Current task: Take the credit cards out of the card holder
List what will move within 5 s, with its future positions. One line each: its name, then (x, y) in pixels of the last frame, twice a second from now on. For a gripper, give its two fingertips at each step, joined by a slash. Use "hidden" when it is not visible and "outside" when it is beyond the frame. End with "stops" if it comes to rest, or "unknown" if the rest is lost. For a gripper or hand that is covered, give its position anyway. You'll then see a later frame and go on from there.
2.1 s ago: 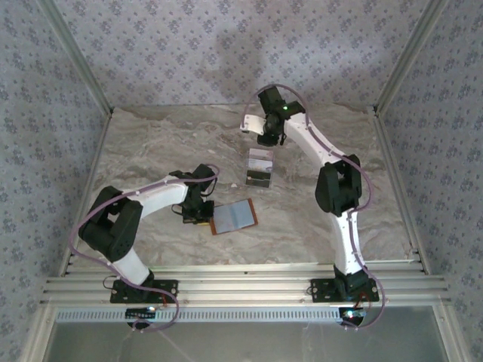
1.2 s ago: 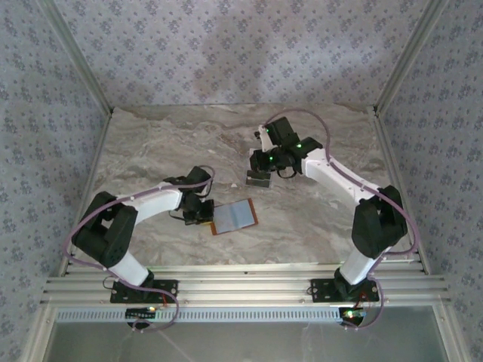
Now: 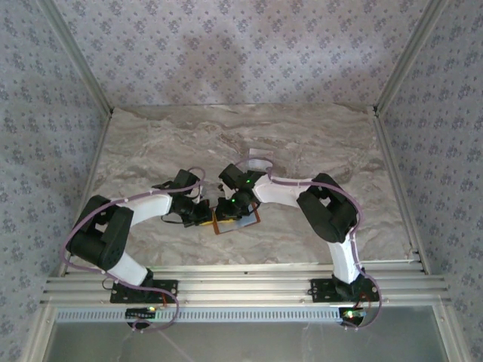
robot's right gripper: (220, 220)/(224, 220) (223, 218)/(233, 216) (234, 216)/(247, 213) (249, 214)/(260, 211) (252, 220)/(258, 219) (251, 213)/(257, 213) (229, 205)/(235, 206) (227, 214)/(232, 215) stops

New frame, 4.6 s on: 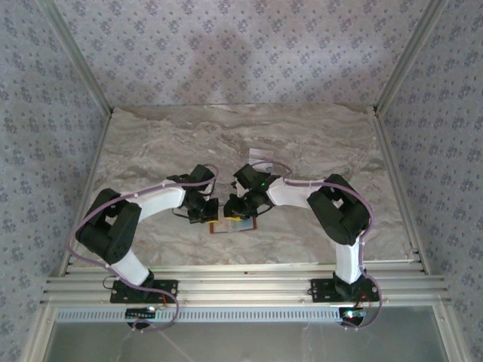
pink credit card: (223, 218) (225, 217) (226, 216) (225, 217) (223, 217) (223, 217) (224, 217) (224, 217) (227, 216) (232, 216) (241, 203)
robot's right gripper: (226, 217)/(230, 218) (229, 216)/(233, 217) (230, 213)/(234, 214) (229, 214)/(233, 215) (226, 215)/(230, 215) (228, 215)/(230, 215) (227, 215)/(228, 215) (228, 215)/(228, 215) (229, 214)/(231, 214) (228, 217)/(228, 217) (241, 205)/(241, 205)

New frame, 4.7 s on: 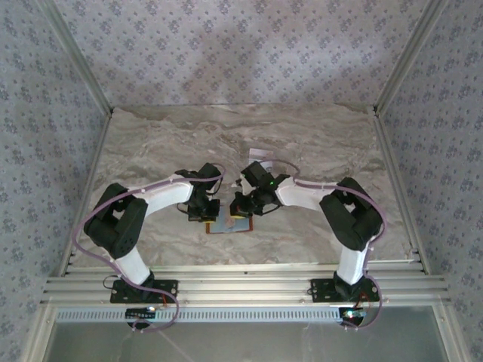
pink credit card: (234, 216) (245, 195) (256, 175) (262, 159) (261, 155) (260, 155) (259, 155) (258, 156) hidden hidden hidden
robot's right gripper: (231, 215)/(232, 215) (247, 199)/(247, 199) (259, 171)/(259, 171) (266, 159)/(266, 159) (270, 151)/(270, 151) (267, 148)/(267, 148) (263, 149)/(263, 149) (263, 152)/(263, 152) (260, 151)/(261, 148) (259, 146)/(260, 143) (250, 162)/(250, 161)

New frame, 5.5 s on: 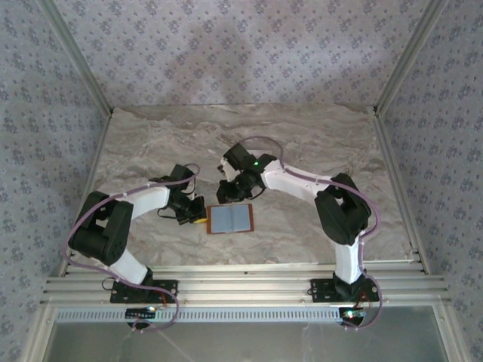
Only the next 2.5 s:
robot's left gripper: (205, 219)/(205, 219) (205, 219)/(205, 219) (205, 219)/(205, 219) (202, 219)/(203, 219) (176, 199)/(200, 194) (139, 180)/(166, 178)
robot's right gripper: (221, 201)/(224, 201) (210, 220)/(215, 220) (218, 220)/(227, 219) (219, 206)/(232, 205) (277, 189)/(303, 188) (322, 187)/(348, 186)

